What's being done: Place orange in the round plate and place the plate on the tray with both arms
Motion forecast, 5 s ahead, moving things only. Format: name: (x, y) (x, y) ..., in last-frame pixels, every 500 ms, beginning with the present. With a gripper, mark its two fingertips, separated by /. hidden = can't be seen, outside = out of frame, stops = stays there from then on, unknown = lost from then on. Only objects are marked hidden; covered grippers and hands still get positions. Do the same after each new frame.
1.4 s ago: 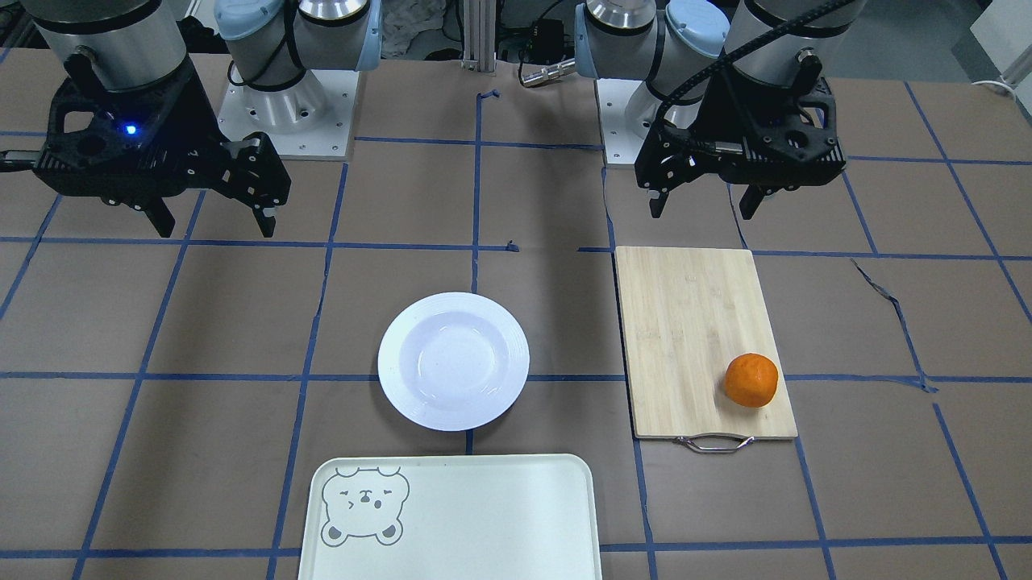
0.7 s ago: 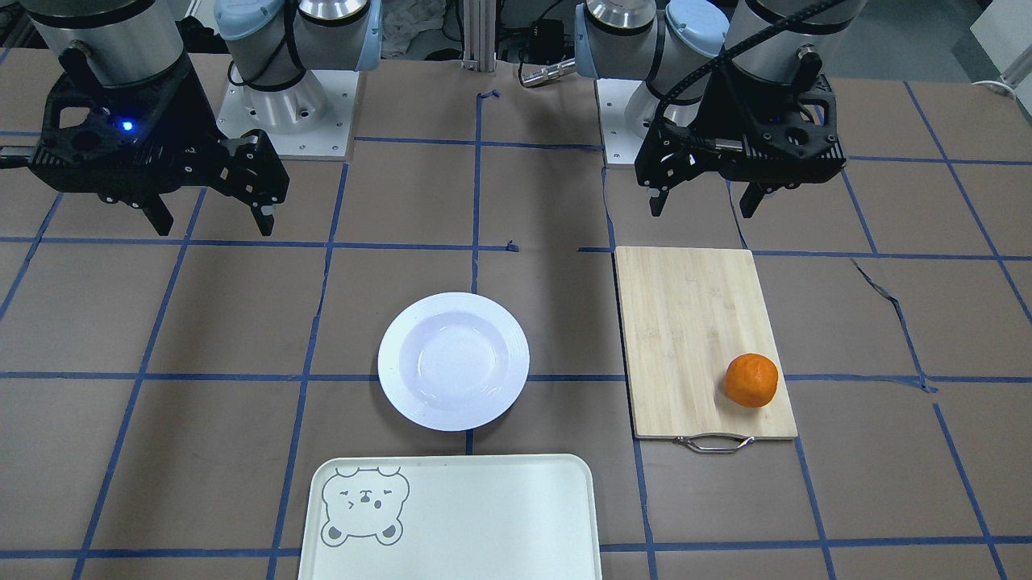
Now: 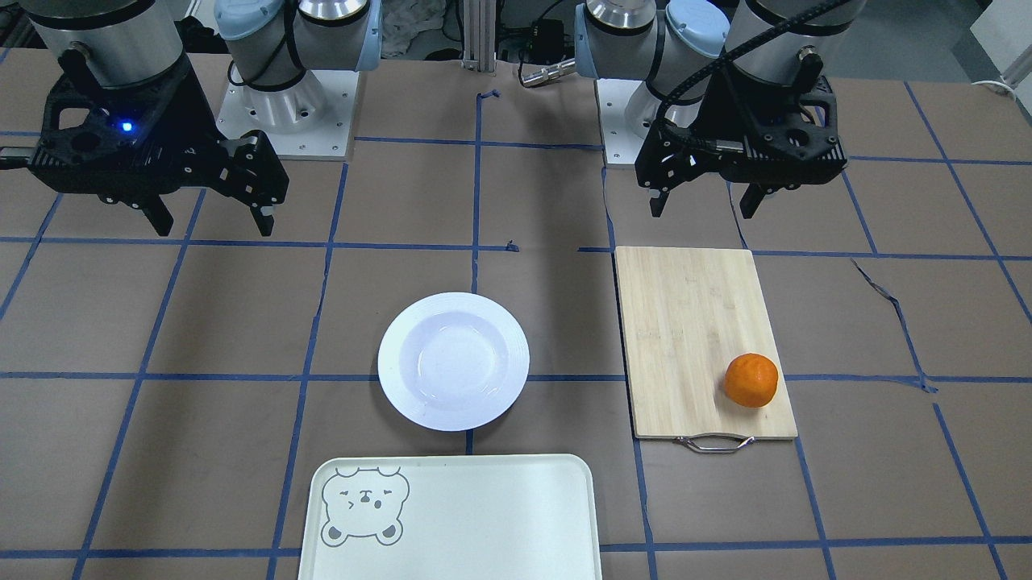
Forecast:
orange: (750, 380) (750, 380) (750, 380) (750, 380) (750, 380) (750, 380) (750, 380) (750, 381) (750, 383) (684, 374) (569, 358)
robot's left gripper: (739, 214)/(657, 213) (739, 214)/(658, 214) (740, 214)/(658, 214) (744, 216)/(663, 215) (764, 253)/(692, 255) (787, 335)/(720, 327) (788, 380)/(727, 361) (779, 395)/(722, 373) (772, 394)/(727, 378) (746, 388)/(699, 380) (606, 364)/(558, 365)

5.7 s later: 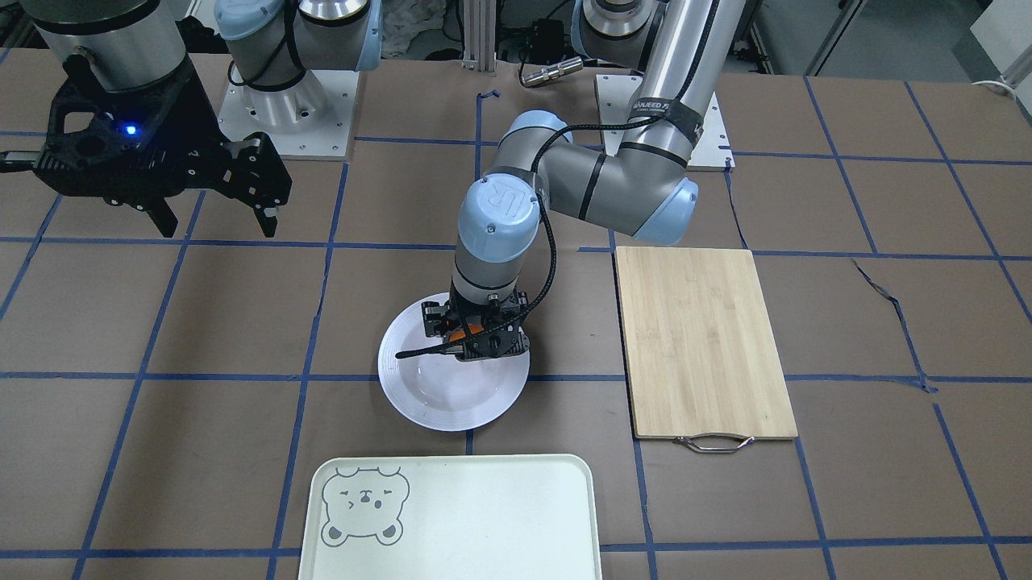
robot's left gripper: (492, 335)/(448, 340) (494, 341)/(438, 347) (541, 342)/(476, 346) (605, 283)/(531, 278) (676, 239)/(600, 233) (698, 212)/(622, 207) (715, 211)/(639, 211) stops
robot's right gripper: (268, 230)/(177, 230) (269, 230)/(177, 230) (269, 230)/(178, 230) (274, 232)/(184, 233) (308, 249)/(229, 258) (351, 305)/(288, 318) (397, 340)/(351, 355) (413, 340)/(374, 353) (419, 354)/(381, 366) (440, 353)/(402, 362) (439, 355)/(402, 362)

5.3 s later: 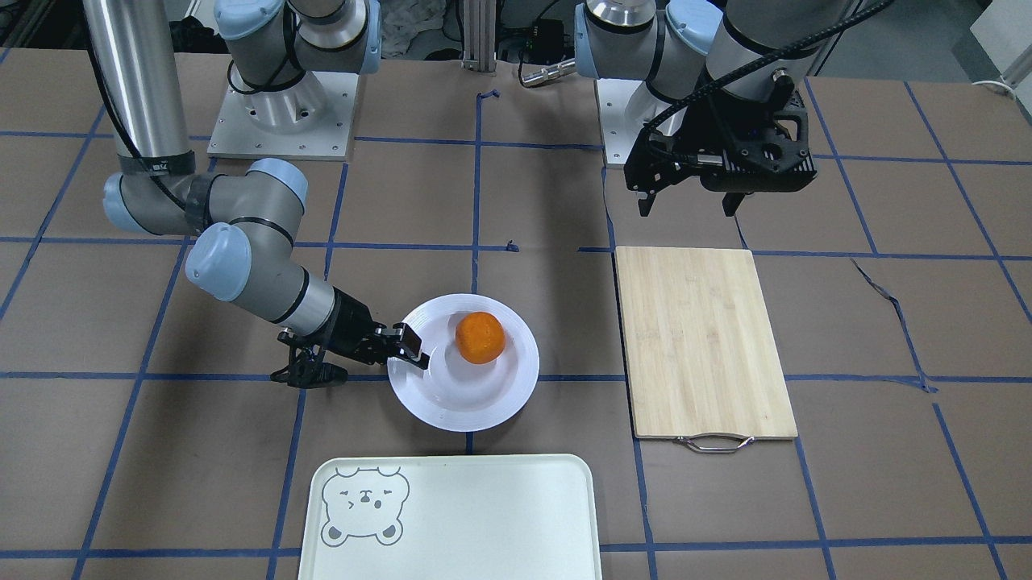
orange: (479, 337) (474, 352) (472, 396) (471, 457) (469, 517) (467, 526) (465, 530) (463, 535) (471, 533) stops
white round plate: (463, 362) (459, 368) (454, 404) (447, 456) (441, 508) (440, 517) (439, 522) stops
robot's right gripper: (428, 361)/(405, 365) (415, 365)/(411, 365) (409, 372)/(405, 372) (394, 448)/(390, 448) (387, 517)/(383, 516) (390, 519)/(381, 517) (393, 526)/(362, 521) (335, 529)/(271, 526) (256, 387)/(165, 386) (281, 216)/(188, 215) (278, 208)/(188, 207)

